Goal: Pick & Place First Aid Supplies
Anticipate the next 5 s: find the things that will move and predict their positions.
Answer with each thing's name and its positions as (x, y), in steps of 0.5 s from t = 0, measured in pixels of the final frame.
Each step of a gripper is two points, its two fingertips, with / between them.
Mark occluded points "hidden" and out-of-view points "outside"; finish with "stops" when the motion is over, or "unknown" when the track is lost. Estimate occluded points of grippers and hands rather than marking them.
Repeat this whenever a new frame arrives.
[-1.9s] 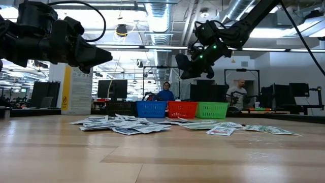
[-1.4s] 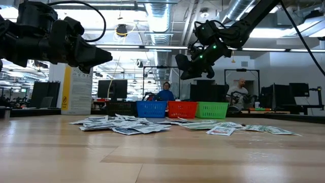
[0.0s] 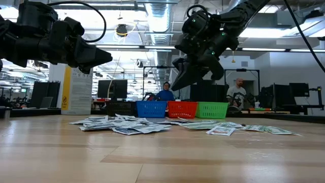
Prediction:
robot's right gripper: (173, 90)/(173, 90) (182, 95)/(182, 95) (179, 104)/(175, 103) (182, 119)/(177, 118) (182, 119)/(177, 118) (182, 118)/(178, 117) (185, 116)/(181, 115) (189, 121)/(184, 119) (190, 130)/(186, 128) (190, 130)/(189, 129) (188, 122)/(188, 122)

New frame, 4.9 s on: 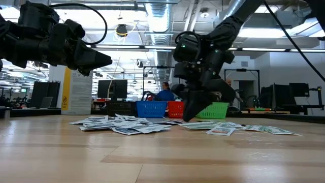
small white-green packet: (199, 121) (196, 118) (182, 107) (177, 86) (178, 90) (180, 99) hidden hidden hidden hidden hidden
robot's left gripper: (112, 62)/(111, 60) (112, 62)/(111, 60) (112, 62)/(111, 60) (112, 63)/(111, 60) (112, 63)/(111, 60) (112, 63)/(111, 60) (112, 63)/(111, 60) (112, 63)/(111, 60) (112, 62)/(111, 60) (113, 58)/(111, 55) (113, 56)/(112, 53)
robot's right gripper: (187, 124)/(187, 124) (185, 113)/(185, 113) (175, 100)/(175, 100) (174, 72)/(174, 72) (180, 86)/(180, 86) (177, 93)/(177, 93) (182, 98)/(181, 96) (184, 79)/(183, 79) (206, 73)/(204, 75) (235, 89)/(232, 90) (256, 111)/(251, 112)

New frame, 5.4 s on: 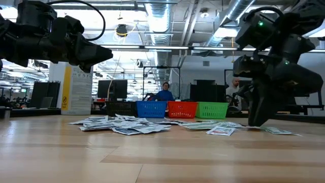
long white-green packet: (253, 128) (252, 127) (255, 127) (250, 118) (228, 99) (203, 82) (194, 75) (188, 71) (184, 69) (183, 92) (182, 93)
robot's right gripper: (257, 133)/(252, 132) (258, 136)/(253, 135) (254, 136)/(254, 136) (246, 116)/(246, 116) (224, 79)/(224, 79) (205, 65)/(205, 65) (194, 59)/(194, 59) (194, 59)/(194, 59) (190, 62)/(190, 62) (188, 82)/(188, 82) (187, 83)/(187, 83)

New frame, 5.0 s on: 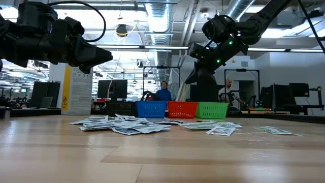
long white-green packet: (182, 93) (182, 93) (182, 93) (184, 98) (185, 102) (185, 102) (183, 103) hidden hidden hidden hidden
robot's right gripper: (187, 83)/(187, 83) (187, 83)/(187, 83) (187, 83)/(187, 83) (187, 84)/(187, 81) (183, 83)/(183, 80) (187, 94)/(186, 93) (191, 87)/(191, 87) (189, 89)/(189, 89) (233, 92)/(233, 92) (249, 107)/(249, 107) (248, 102)/(245, 102)

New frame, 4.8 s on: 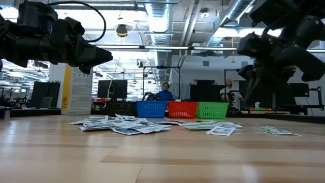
long white-green packet: (278, 131) (277, 131) (276, 131) (273, 130) (258, 122) (215, 88) (192, 75) (176, 72) (176, 83) (183, 95) (184, 99)
robot's right gripper: (245, 104)/(244, 104) (263, 103)/(256, 103) (262, 131)/(256, 129) (270, 140)/(264, 138) (264, 135)/(264, 135) (213, 76)/(213, 76) (185, 60)/(185, 60) (183, 69)/(183, 69) (181, 76)/(181, 76) (187, 87)/(187, 87) (186, 89)/(186, 89)

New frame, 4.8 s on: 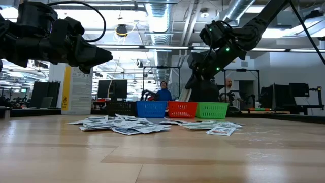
robot's left gripper: (113, 58)/(111, 55) (113, 58)/(111, 55) (113, 58)/(111, 55) (113, 58)/(111, 55) (113, 58)/(111, 55) (113, 58)/(111, 55) (113, 58)/(111, 56) (113, 58)/(111, 56) (113, 58)/(111, 55) (113, 57)/(112, 53) (112, 41)/(110, 37)
robot's right gripper: (186, 88)/(186, 88) (186, 90)/(186, 87) (187, 89)/(187, 84) (180, 77)/(180, 74) (173, 78)/(173, 77) (180, 67)/(180, 66) (176, 68)/(177, 67) (180, 73)/(180, 73) (209, 66)/(208, 66) (193, 78)/(192, 78) (202, 75)/(192, 77)

